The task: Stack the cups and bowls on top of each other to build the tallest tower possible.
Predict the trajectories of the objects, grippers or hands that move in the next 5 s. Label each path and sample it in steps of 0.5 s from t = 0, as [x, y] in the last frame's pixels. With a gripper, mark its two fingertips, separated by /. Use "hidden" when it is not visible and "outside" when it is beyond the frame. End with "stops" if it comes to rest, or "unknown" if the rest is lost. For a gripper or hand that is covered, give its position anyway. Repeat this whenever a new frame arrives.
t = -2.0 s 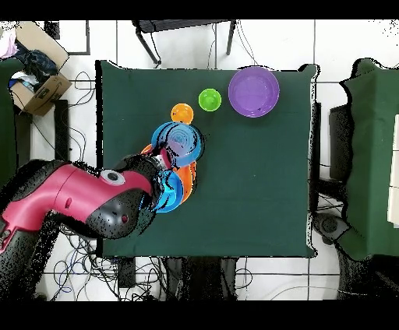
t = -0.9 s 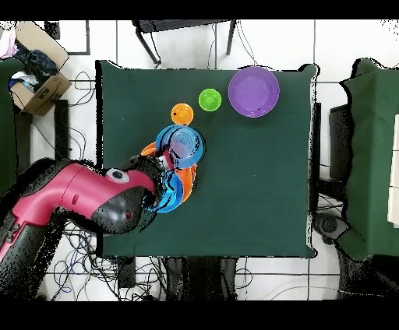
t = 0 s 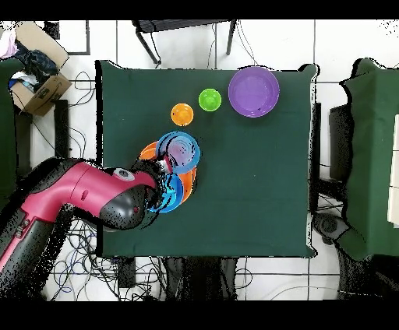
translucent blue bowl: [181, 153] [179, 159] [178, 161] [184, 158] [191, 153] [197, 147] [193, 147] [178, 151] [166, 154] stops
gripper: [163, 155]/[163, 155] [161, 162]/[161, 162] [161, 163]/[161, 163] [167, 162]/[167, 162] [177, 153]/[177, 153] [183, 148]/[183, 148] [180, 147]/[180, 147] [158, 154]/[158, 154] [146, 158]/[146, 158] stops

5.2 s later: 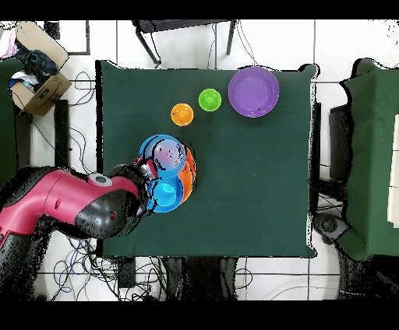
translucent blue bowl: [167, 156] [170, 158] [171, 159] [171, 159] [170, 161] [169, 164] [170, 165] [170, 165] [170, 164] [170, 163] [171, 159]
gripper: [149, 159]/[149, 159] [153, 161]/[153, 161] [155, 162]/[155, 162] [155, 162]/[155, 162] [153, 165]/[153, 165] [153, 168]/[153, 168] [154, 169]/[154, 169] [153, 169]/[153, 169] [153, 169]/[153, 169] [153, 167]/[153, 167] [153, 163]/[153, 163]

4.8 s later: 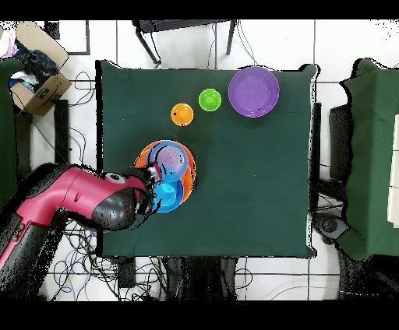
translucent blue bowl: [170, 161] [172, 156] [172, 156] [171, 158] [167, 168] [165, 176] [166, 177] [168, 175] stops
gripper: [153, 164]/[153, 164] [155, 158]/[155, 158] [155, 158]/[155, 158] [155, 160]/[155, 160] [149, 174]/[149, 174] [148, 180]/[148, 180] [149, 181]/[149, 181] [151, 178]/[151, 178] stops

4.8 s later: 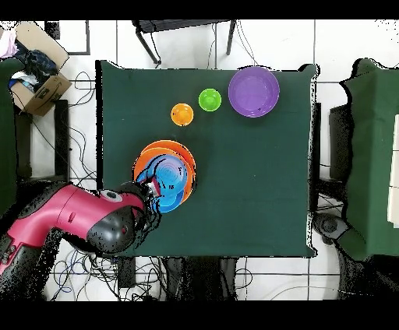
translucent blue bowl: [168, 175] [171, 172] [172, 170] [174, 170] [174, 170] [174, 170] [176, 166] [177, 164] [177, 164] [175, 165] [172, 166]
gripper: [152, 178]/[152, 178] [153, 174]/[153, 174] [155, 172]/[155, 172] [156, 170]/[156, 170] [157, 171]/[157, 171] [157, 170]/[157, 170] [158, 167]/[158, 167] [160, 163]/[160, 163] [160, 163]/[160, 163] [160, 163]/[160, 163] [155, 166]/[155, 166]

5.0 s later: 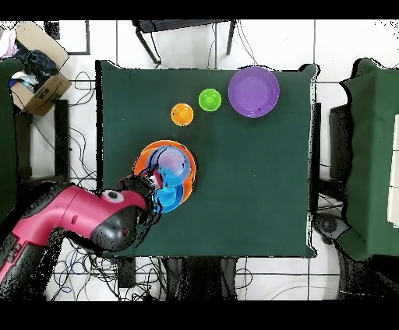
translucent blue bowl: [172, 166] [163, 163] [155, 158] [151, 156] [148, 155] [145, 154] [144, 154] [145, 154] [148, 156] [150, 156] [153, 160]
gripper: [155, 166]/[155, 166] [146, 163]/[146, 163] [137, 158]/[137, 158] [133, 157]/[133, 157] [129, 156]/[129, 156] [126, 154]/[126, 154] [125, 154]/[125, 154] [126, 154]/[126, 154] [130, 155]/[130, 155] [132, 156]/[132, 156] [137, 159]/[137, 159]

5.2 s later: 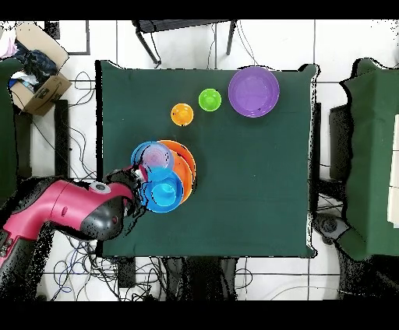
translucent blue bowl: [155, 161] [156, 164] [156, 164] [157, 165] [158, 168] [161, 171] [161, 171] [161, 171] [160, 172] [157, 174] [156, 176]
gripper: [139, 163]/[139, 163] [140, 166]/[140, 166] [141, 167]/[141, 167] [140, 166]/[140, 166] [141, 168]/[141, 168] [144, 171]/[144, 171] [144, 171]/[144, 171] [144, 171]/[144, 171] [143, 173]/[143, 173] [143, 178]/[143, 178] [142, 181]/[142, 181]

